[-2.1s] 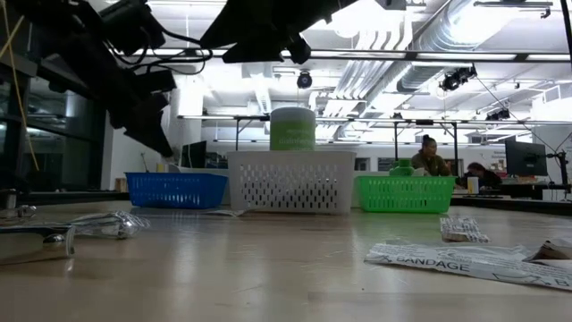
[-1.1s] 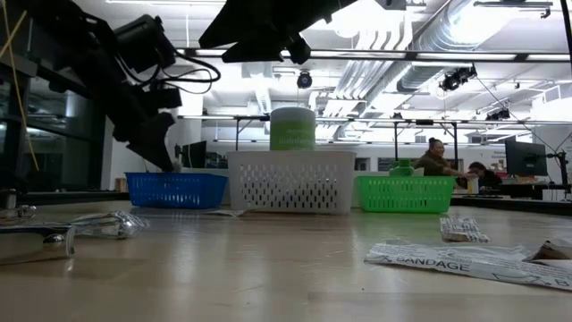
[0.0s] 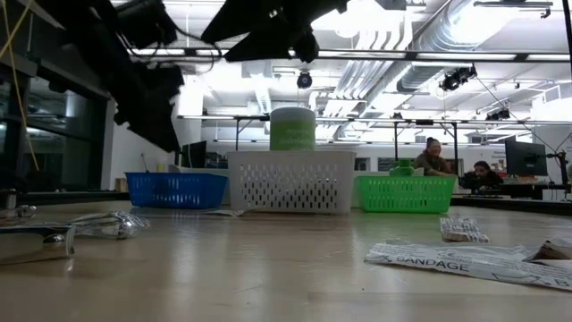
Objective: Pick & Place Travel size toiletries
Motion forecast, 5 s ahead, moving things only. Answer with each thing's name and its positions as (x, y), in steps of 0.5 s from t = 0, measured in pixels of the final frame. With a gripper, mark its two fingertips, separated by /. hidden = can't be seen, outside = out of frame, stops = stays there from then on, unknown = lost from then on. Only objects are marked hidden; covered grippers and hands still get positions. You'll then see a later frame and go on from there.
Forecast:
robot's left gripper: (168, 149)/(175, 149) (165, 105)/(167, 100) (144, 81)/(141, 74) (141, 91)/(136, 84) (128, 124)/(131, 114) (169, 159)/(174, 154) (200, 163)/(198, 167) (197, 167)/(195, 171) (193, 170)/(191, 174) (188, 175)/(185, 178) (185, 178)/(181, 181)
robot's right gripper: (207, 39)/(227, 56) (240, 27)/(256, 51) (270, 4)/(276, 50) (330, 21)/(323, 65) (345, 65)/(338, 94) (337, 98)/(346, 115) (307, 161)/(315, 159) (289, 171)/(285, 149) (264, 201)/(253, 167) (268, 207)/(250, 181) (266, 215)/(250, 195)

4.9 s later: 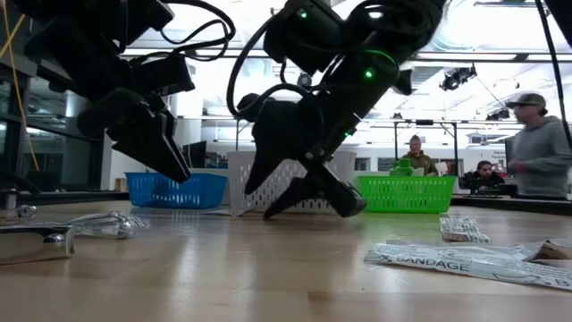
wrapped adhesive bandage: (227, 213) (227, 213) (229, 209) (231, 156) (228, 128) (222, 116) (213, 114) (201, 129) (189, 147) (179, 172) hidden
robot's left gripper: (186, 177)/(183, 180) (183, 179)/(179, 182) (181, 178)/(177, 181) (178, 151)/(165, 156) (218, 112)/(192, 129) (219, 109)/(194, 128) (207, 118)/(205, 119) (205, 123)/(205, 123) (181, 155)/(181, 155) (174, 171)/(173, 173) (178, 152)/(173, 162)
robot's right gripper: (268, 215)/(252, 194) (256, 221)/(241, 203) (258, 222)/(258, 221) (256, 166)/(256, 166) (253, 118)/(253, 118) (225, 87)/(225, 87) (229, 95)/(229, 95) (233, 77)/(233, 74) (276, 30)/(279, 32) (317, 71)/(317, 72) (400, 117)/(397, 121)

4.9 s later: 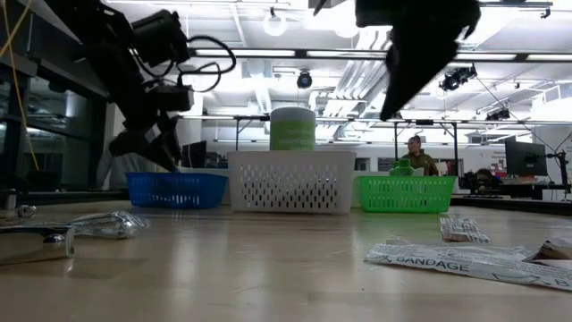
wrapped adhesive bandage: (463, 230) (463, 230) (463, 230) (463, 230) (463, 230) (448, 230) (442, 230) (447, 226) (425, 217) (379, 164) (319, 108)
robot's left gripper: (177, 158)/(171, 168) (180, 141)/(176, 150) (180, 143)/(177, 151) (180, 143)/(177, 152) (180, 144)/(177, 152) (180, 144)/(177, 152) (181, 144)/(177, 152) (180, 144)/(177, 152) (182, 142)/(179, 149) (190, 129)/(190, 131) (220, 103)/(218, 92)
robot's right gripper: (387, 115)/(384, 118) (436, 162)/(448, 166) (440, 205)/(469, 218) (444, 204)/(475, 223) (444, 206)/(482, 230) (417, 210)/(458, 244) (436, 230)/(457, 247) (448, 240)/(449, 241) (422, 201)/(422, 201) (373, 142)/(373, 143) (323, 87)/(323, 87)

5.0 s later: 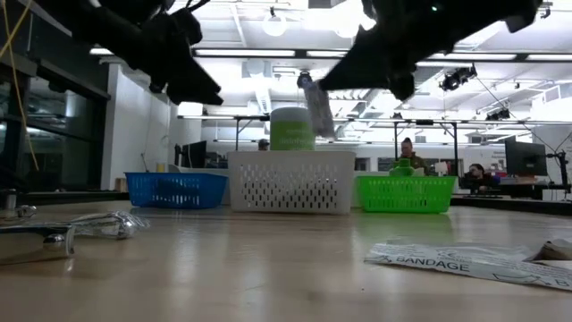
wrapped adhesive bandage: (319, 108) (295, 77) (282, 62) (273, 56) (269, 55) (264, 55) (247, 84) (212, 125) (189, 150) hidden hidden
robot's left gripper: (220, 103)/(218, 92) (252, 84)/(249, 62) (270, 74)/(265, 47) (274, 72)/(270, 45) (273, 67)/(271, 57) (270, 68)/(270, 68) (253, 97)/(253, 97) (202, 148)/(202, 148) (174, 165)/(174, 165) (175, 162)/(177, 165) (180, 146)/(182, 146)
robot's right gripper: (323, 87)/(323, 87) (302, 55)/(302, 55) (290, 41)/(290, 41) (275, 26)/(275, 26) (274, 28)/(274, 28) (272, 25)/(273, 28) (284, 11)/(296, 30) (299, 9)/(310, 27) (300, 12)/(312, 31) (303, 14)/(314, 35) (335, 33)/(337, 55)

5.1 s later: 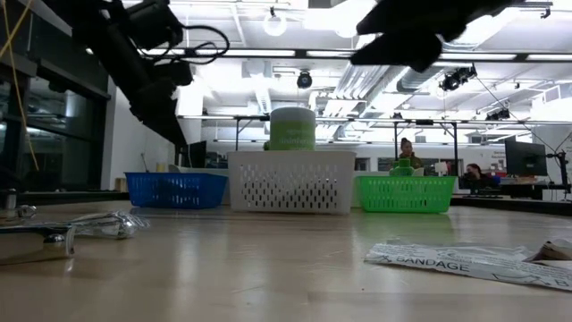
crinkled wrapped bandage: (492, 251) (492, 251) (492, 251) (492, 251) (492, 251) (489, 251) (482, 250) (478, 246) (457, 230) (412, 199) (367, 170)
white packet labelled BANDAGE: (474, 266) (474, 266) (474, 266) (474, 266) (474, 266) (474, 266) (474, 266) (474, 260) (470, 244) (457, 249) (447, 252)
robot's left gripper: (180, 145)/(182, 145) (182, 137)/(182, 136) (175, 121)/(174, 119) stops
robot's right gripper: (354, 32)/(350, 60) (470, 53)/(418, 88) (541, 124)/(457, 140) outside/(477, 187) outside/(484, 229) outside/(477, 228) (553, 266)/(478, 226) (544, 261)/(505, 240) (517, 250)/(516, 250) (465, 214)/(465, 214) (407, 144)/(407, 144)

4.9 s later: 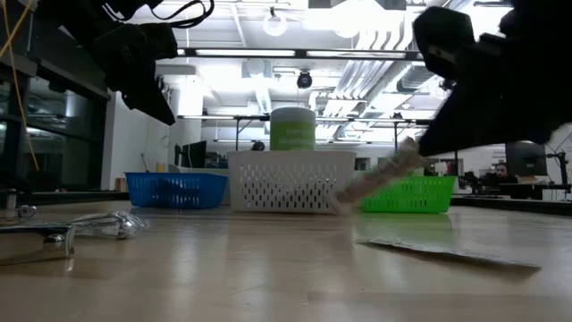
crinkled wrapped bandage: (379, 177) (335, 152) (291, 126) (261, 93) (256, 88) (236, 106) (211, 130) (190, 151) (184, 166) hidden hidden
robot's left gripper: (171, 122)/(170, 119) (197, 114)/(191, 109) (237, 106)/(216, 105) (256, 97)/(237, 96) (253, 99)/(241, 98) (245, 102)/(244, 102) (217, 126)/(217, 126) (180, 152)/(180, 152) (174, 162)/(174, 162) (177, 151)/(174, 154) (171, 124)/(170, 125)
robot's right gripper: (420, 153)/(420, 153) (361, 128)/(361, 128) (317, 106)/(317, 106) (286, 77)/(286, 77) (280, 69)/(280, 69) (281, 68)/(281, 68) (317, 18)/(328, 27) outside outside outside (407, 3)/(382, 33)

